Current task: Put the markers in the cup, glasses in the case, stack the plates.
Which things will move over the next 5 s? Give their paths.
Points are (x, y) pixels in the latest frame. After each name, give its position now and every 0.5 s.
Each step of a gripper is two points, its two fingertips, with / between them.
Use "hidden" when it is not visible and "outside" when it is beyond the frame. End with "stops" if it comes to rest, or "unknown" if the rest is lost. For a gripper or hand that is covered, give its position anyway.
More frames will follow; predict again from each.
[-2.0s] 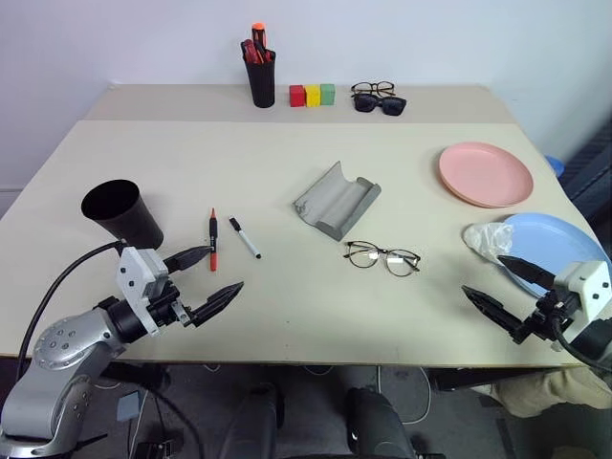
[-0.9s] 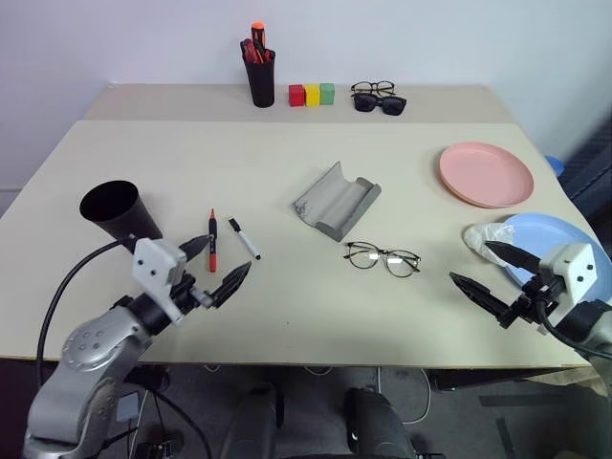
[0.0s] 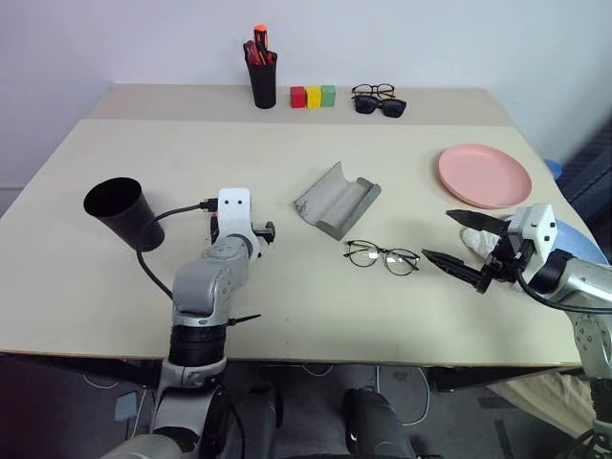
white marker with black cap: (245, 238) hidden (225, 119) (70, 142) (74, 140) (83, 145) (82, 149) hidden (108, 227) (102, 229) (102, 229)
blue plate: (555, 258) (555, 258) (555, 258) (555, 258) (555, 258) (552, 258) (552, 258) (552, 258) (548, 256) (540, 251) (540, 251)
crumpled white tissue: (489, 241) (489, 241) (489, 241) (489, 241) (489, 241) (489, 241) (489, 241) (489, 241) (485, 240) (476, 236) hidden
left gripper: (216, 219)/(267, 226) (227, 235)/(246, 235) (221, 108)/(230, 109) (58, 132)/(71, 131) (60, 130)/(74, 128) (69, 135)/(81, 133) (67, 143)/(97, 139) (101, 150)/(154, 147) (159, 172)/(208, 174) (180, 223)/(222, 221) (207, 188)/(232, 188)
right gripper: (422, 250)/(446, 212) (421, 245)/(447, 207) (413, 235)/(440, 198) (403, 238)/(427, 201) (371, 249)/(386, 205) (355, 243)/(369, 198) (346, 243)/(360, 197) (347, 239)/(362, 194) (352, 237)/(368, 193) (359, 239)/(376, 197) (359, 248)/(372, 202)

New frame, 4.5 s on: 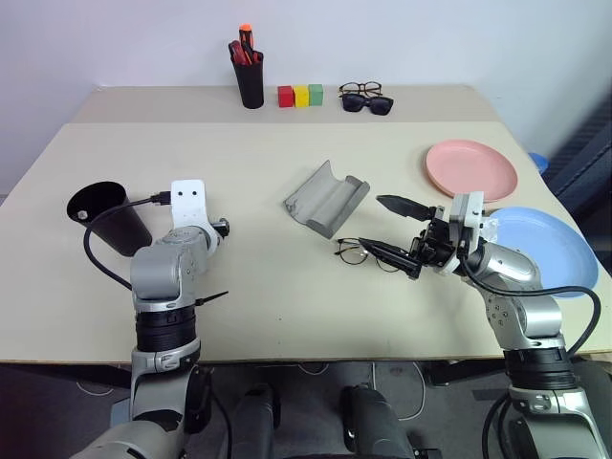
red and black marker: hidden hidden (236, 160) (79, 127) (32, 120) (75, 153) (119, 200) (116, 199) (116, 199) (111, 201) (120, 198)
gray glasses case: (327, 201) (327, 201) (327, 201) (333, 201) (333, 201) (333, 201) (333, 201) (333, 201) (334, 201) (338, 203) (344, 234)
thin-framed round glasses: (372, 254) (372, 254) (372, 254) (378, 255) (378, 255) (378, 255) (378, 255) (378, 255) (378, 255) (376, 255) (387, 264)
blue plate: (540, 251) (540, 251) (540, 251) (549, 256) (549, 256) (549, 256) (549, 256) (549, 256) (549, 256) (546, 254) (553, 258)
left gripper: (180, 223)/(222, 221) (207, 188)/(232, 188) (233, 153)/(243, 155) (71, 127)/(84, 123) (19, 115)/(35, 110) (41, 131)/(73, 125) (185, 144)/(237, 168) (306, 183)/(342, 199) (342, 208)/(360, 216) (339, 222)/(348, 228) (342, 251)/(347, 259)
right gripper: (359, 239)/(376, 197) (359, 248)/(372, 202) (359, 256)/(368, 208) (344, 265)/(350, 213) (340, 262)/(346, 211) (342, 263)/(349, 213) (349, 265)/(360, 218) (387, 270)/(411, 229) (402, 274)/(428, 236) stops

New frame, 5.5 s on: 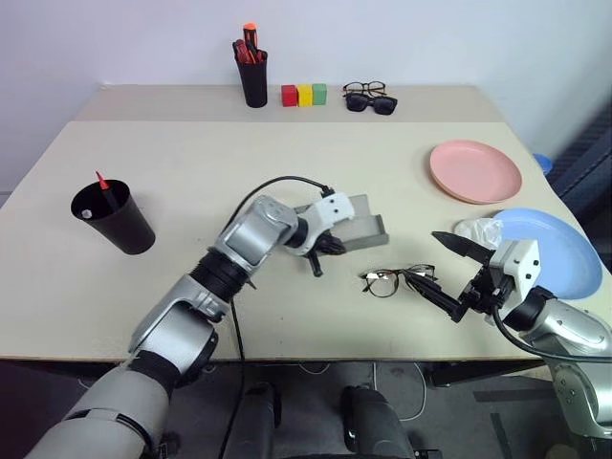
white marker with black cap: (107, 229) (107, 229) (107, 229) (107, 229) (105, 230) (100, 232) (100, 232) (100, 232) (100, 232) (90, 239) hidden
red and black marker: (114, 200) (114, 200) (114, 200) (114, 200) (112, 201) (106, 204) (106, 204) (106, 204) (103, 206) (95, 210) (100, 207)
gray glasses case: (341, 226) (328, 219) (328, 221) (327, 223) (323, 224) (319, 224) (321, 224) (318, 226) (318, 226) (311, 225) (316, 225)
thin-framed round glasses: (400, 280) (401, 280) (401, 280) (401, 280) (399, 280) (395, 279) (396, 279) (394, 272) (342, 186) (316, 214) (318, 226)
blue plate: (547, 255) (547, 255) (547, 255) (547, 255) (545, 254) (538, 251) (538, 251) (534, 250) (535, 249) (528, 245) (535, 248)
crumpled white tissue: (481, 238) (481, 238) (481, 238) (481, 238) (479, 237) (474, 234) (474, 234) (470, 234) (470, 234) (464, 230) (470, 233)
left gripper: (341, 245)/(346, 251) (324, 238)/(328, 245) (326, 237)/(331, 253) (328, 234)/(334, 262) (318, 235)/(324, 272) (291, 257)/(295, 298) (269, 269)/(276, 310) (267, 269)/(276, 309) (267, 280)/(276, 320) (260, 285)/(272, 326) (251, 251)/(268, 285)
right gripper: (402, 270)/(431, 232) (398, 269)/(427, 230) (412, 284)/(440, 244) (429, 298)/(458, 256) (417, 299)/(434, 255) (402, 295)/(404, 253) (392, 293)/(392, 264) (393, 275)/(394, 269) (344, 190)/(345, 183) (316, 218)/(317, 211) (349, 244)/(352, 225)

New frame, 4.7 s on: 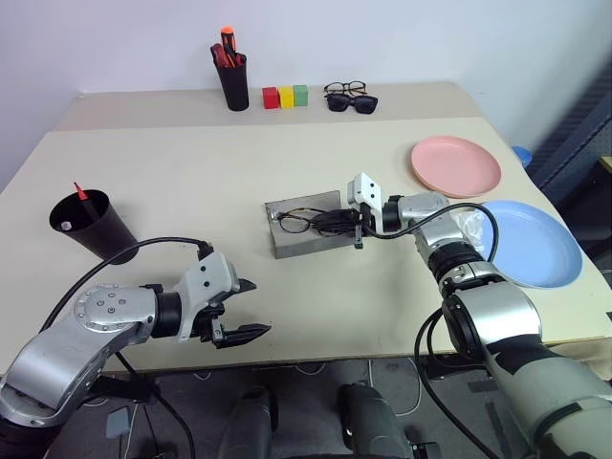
white marker with black cap: (88, 240) hidden hidden (106, 228) (108, 227) (108, 227) (108, 227) (108, 227) (103, 230) stops
red and black marker: (93, 210) (105, 204) (112, 200) (111, 198) (114, 197) (114, 197) (113, 199) (113, 200) (108, 202) stops
gray glasses case: (310, 225) (321, 226) (327, 227) (328, 226) (331, 231) (335, 239) (334, 239) (333, 239) (329, 240) stops
thin-framed round glasses: (311, 221) (323, 229) (331, 233) (331, 231) (334, 233) hidden hidden hidden hidden hidden hidden
blue plate: (527, 244) (540, 251) (548, 255) (548, 255) (548, 255) (548, 255) (547, 255) (549, 253) (557, 246) (526, 215) (470, 167)
crumpled white tissue: (463, 229) (474, 235) (481, 238) (482, 238) (483, 238) (483, 238) (482, 237) (479, 238) (479, 237) (481, 235) (484, 235)
left gripper: (257, 287)/(272, 327) (246, 227)/(266, 258) (255, 185)/(271, 202) (282, 181)/(287, 186) (299, 199)/(304, 205) (324, 228)/(328, 235) (360, 218)/(363, 225) (379, 217)/(382, 223) (377, 218)/(379, 224) (368, 216)/(370, 222) (359, 217)/(361, 223)
right gripper: (310, 226)/(311, 219) (374, 257)/(380, 230) (430, 288)/(445, 250) (450, 295)/(477, 259) (440, 274)/(469, 237) (446, 268)/(477, 237) (465, 270)/(498, 246) (483, 274)/(502, 263) (501, 257)/(510, 252) (481, 216)/(490, 211) (436, 167)/(445, 164)

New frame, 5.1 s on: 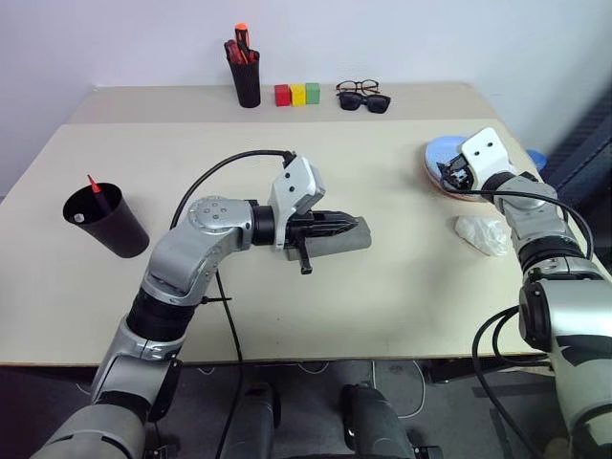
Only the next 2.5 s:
white marker with black cap: (99, 232) (95, 236) (93, 238) stops
red and black marker: (104, 204) (100, 207) (98, 209) (98, 209) (95, 211) (93, 211)
crumpled white tissue: (483, 235) (478, 233) (472, 229) (466, 163) (457, 155) (454, 178)
left gripper: (356, 219)/(359, 225) (352, 226)/(354, 231) (348, 231)/(349, 237) (343, 227)/(345, 233) (326, 211)/(329, 217) (311, 198)/(315, 203)
right gripper: (437, 165)/(449, 160) (455, 212)/(475, 202) (465, 236)/(482, 228) (460, 171)/(472, 167) (449, 151)/(461, 145) (434, 156)/(463, 146)

